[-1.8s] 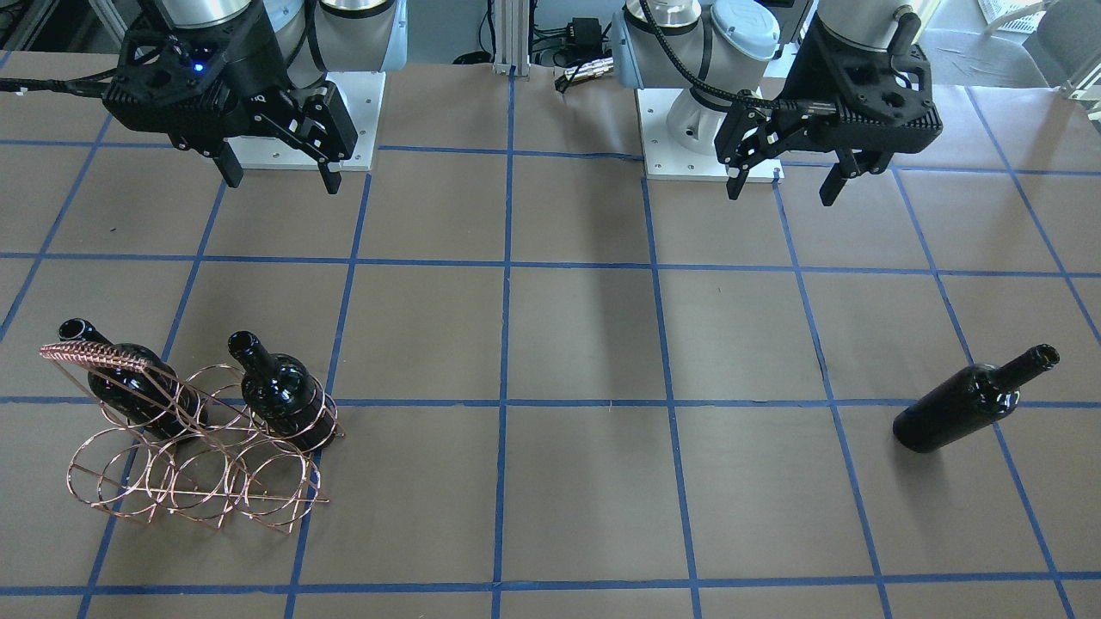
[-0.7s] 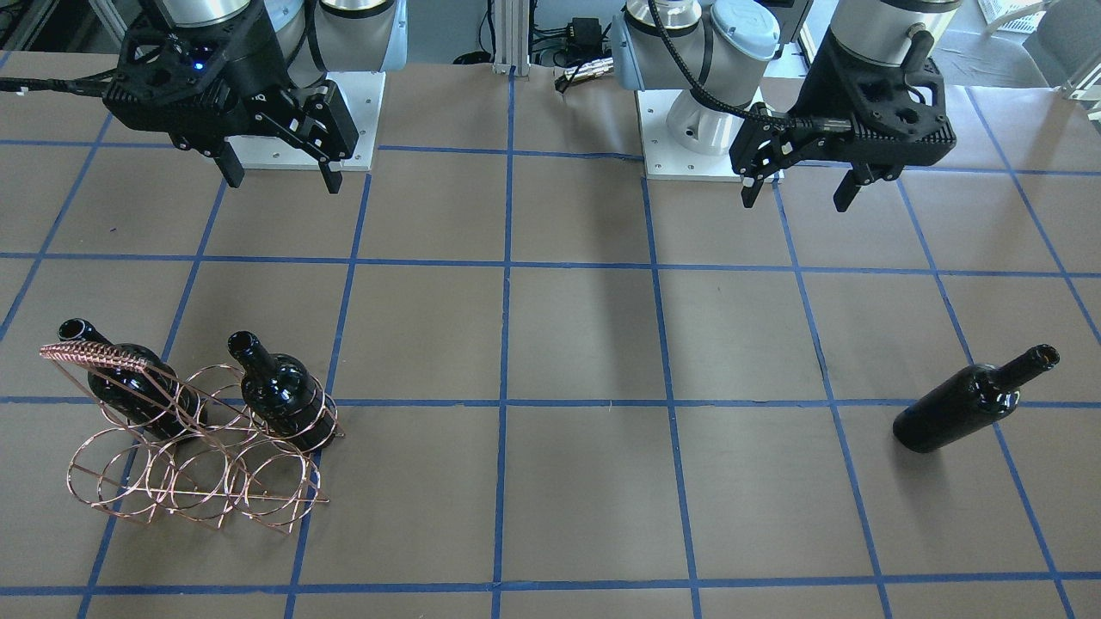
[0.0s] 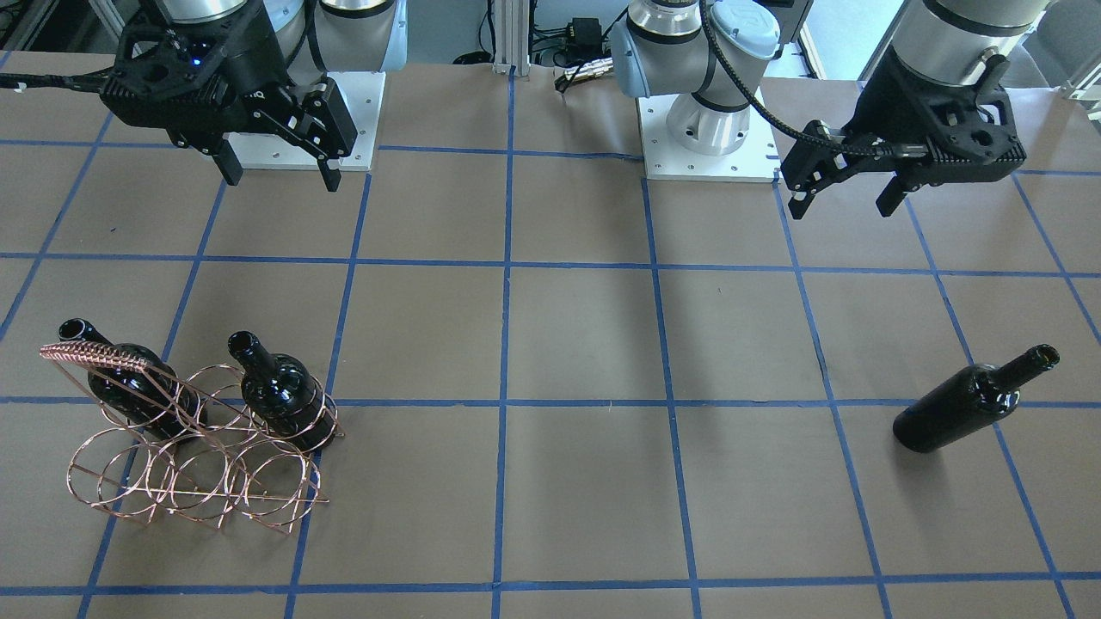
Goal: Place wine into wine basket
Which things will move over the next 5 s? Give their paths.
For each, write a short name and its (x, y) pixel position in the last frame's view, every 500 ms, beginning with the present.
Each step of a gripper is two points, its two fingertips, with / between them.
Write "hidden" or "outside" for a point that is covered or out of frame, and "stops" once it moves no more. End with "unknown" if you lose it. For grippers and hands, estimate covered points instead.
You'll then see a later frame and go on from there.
robot's left gripper: (876, 211)/(796, 214) (884, 208)/(803, 212) (876, 210)/(796, 212) (863, 207)/(782, 209) (940, 229)/(857, 227) (1067, 276)/(987, 274) (1086, 354)/(1011, 350) (1068, 375)/(1000, 371) (1054, 381)/(996, 377) (1044, 383)/(998, 380) (1025, 380)/(1003, 379)

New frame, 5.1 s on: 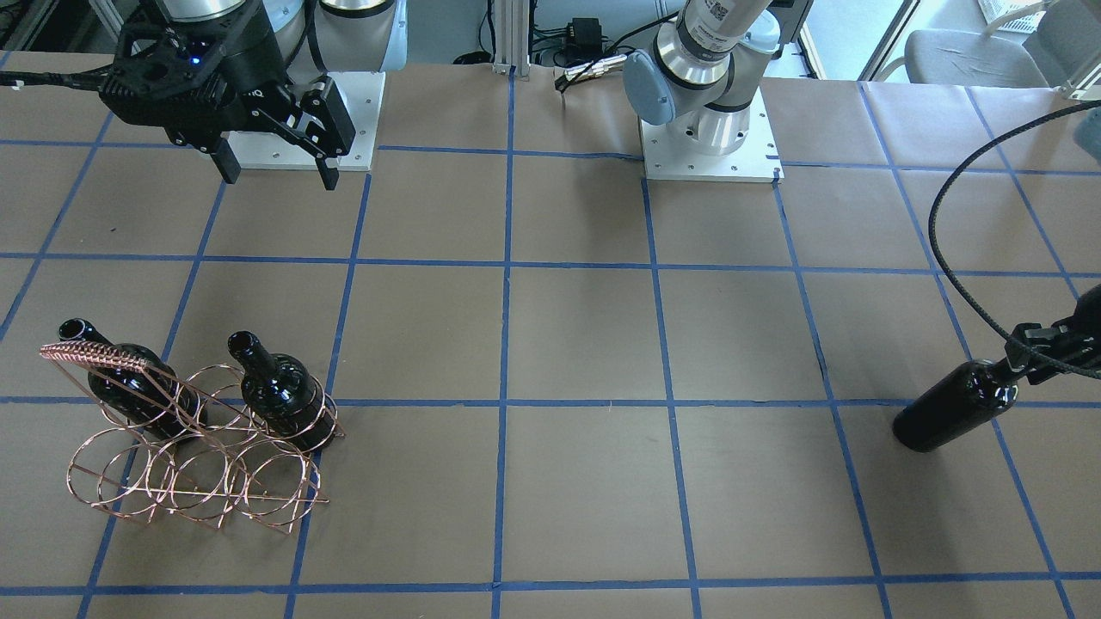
dark wine bottle: (967, 401) (967, 399) (968, 401) (967, 403) (964, 406) (935, 403) (800, 379) (687, 353) (649, 316) (612, 280) (590, 257)
robot's left gripper: (1025, 380)/(1002, 378) (1026, 378)/(1003, 377) (1055, 373)/(995, 369) (1047, 367)/(990, 364) (1023, 366)/(1000, 364) (1002, 364)/(976, 362) (858, 352)/(831, 350) (703, 294)/(678, 292) (625, 234)/(601, 231) (613, 218)/(590, 215) (618, 221)/(596, 218)

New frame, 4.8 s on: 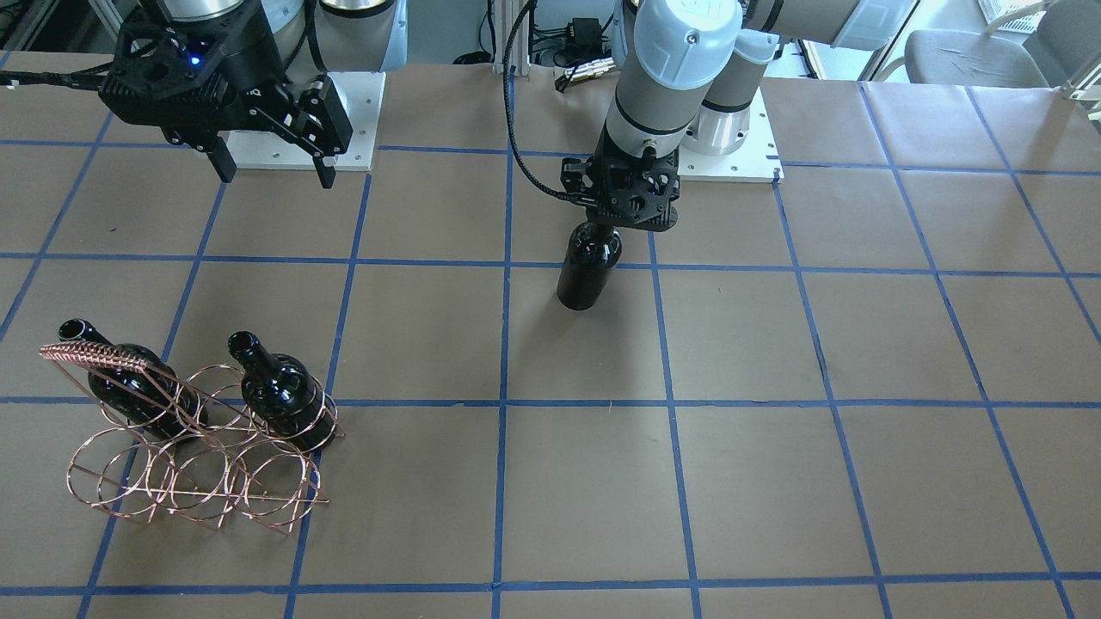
robot's left gripper: (614, 219)/(592, 216) (619, 223)/(596, 220) (623, 221)/(592, 217) (655, 201)/(585, 193) (752, 195)/(675, 194) (899, 225)/(817, 234) (960, 218)/(872, 221) (965, 206)/(877, 208) stops
robot's right gripper: (326, 188)/(234, 181) (327, 188)/(234, 182) (327, 188)/(235, 182) (328, 189)/(235, 183) (335, 191)/(244, 186) (403, 196)/(313, 190) (553, 193)/(469, 185) (628, 194)/(555, 183) (632, 196)/(568, 187) (626, 212)/(566, 203) (625, 215)/(572, 208)

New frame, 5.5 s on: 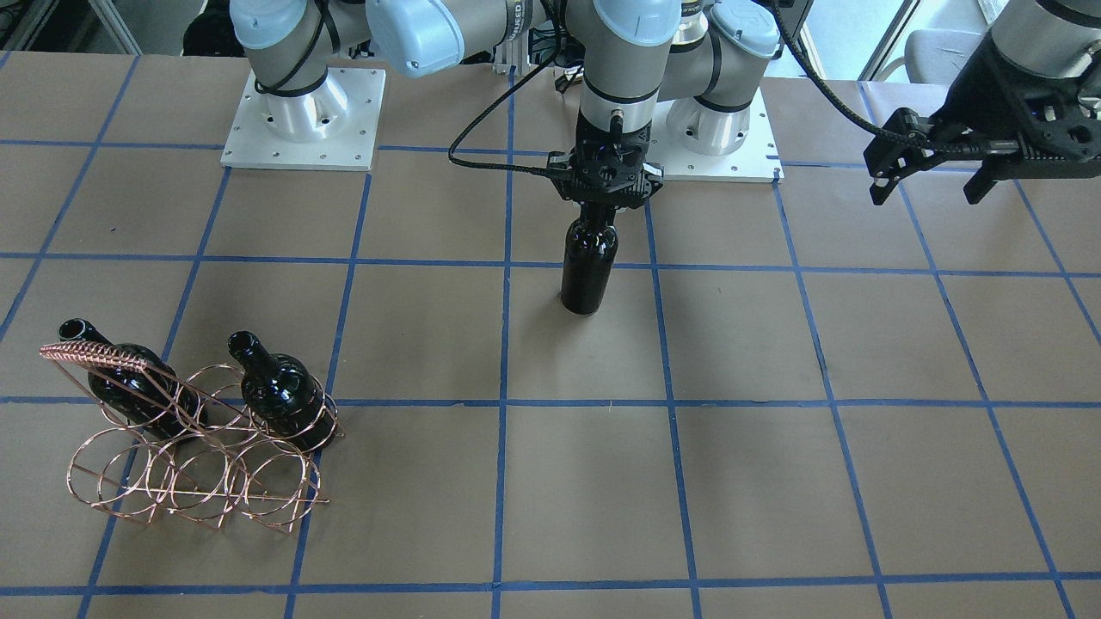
dark wine bottle: (590, 256) (521, 227) (369, 201) (250, 240) (152, 299) (159, 335) (164, 358) (166, 360) (169, 361) (173, 364) (182, 372)
robot's left gripper: (965, 197)/(878, 199) (954, 197)/(868, 197) (883, 193)/(799, 195) (850, 189)/(766, 189) stops
robot's right gripper: (606, 219)/(584, 215) (543, 189)/(517, 186) (378, 148)/(349, 147) (206, 163)/(172, 166) (132, 244)/(94, 250) (132, 292)/(95, 300) (135, 323)/(99, 331) (143, 331)/(108, 340) (144, 317)/(107, 326) (151, 315)/(115, 323) (163, 336)/(130, 345)

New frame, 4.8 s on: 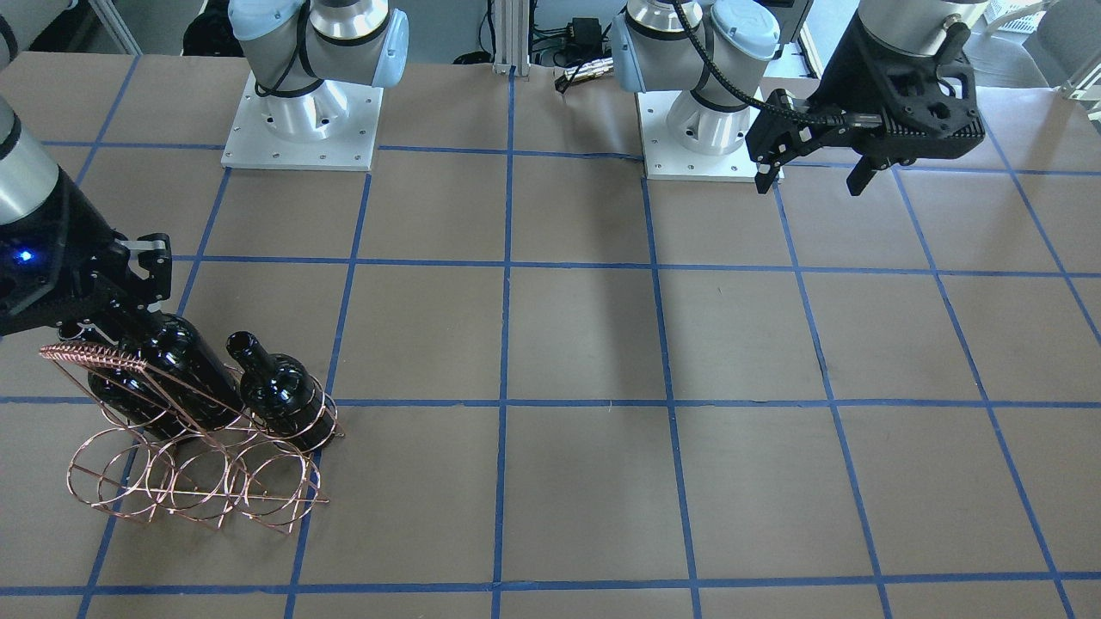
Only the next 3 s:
dark wine bottle: (175, 366) (191, 380) (199, 386) stops
robot's right gripper: (155, 326)/(121, 335) (175, 350)/(143, 359) (177, 356)/(137, 367) (178, 299)/(83, 318) (236, 179)/(131, 182) (303, 158)/(202, 156) (312, 168)/(213, 164)

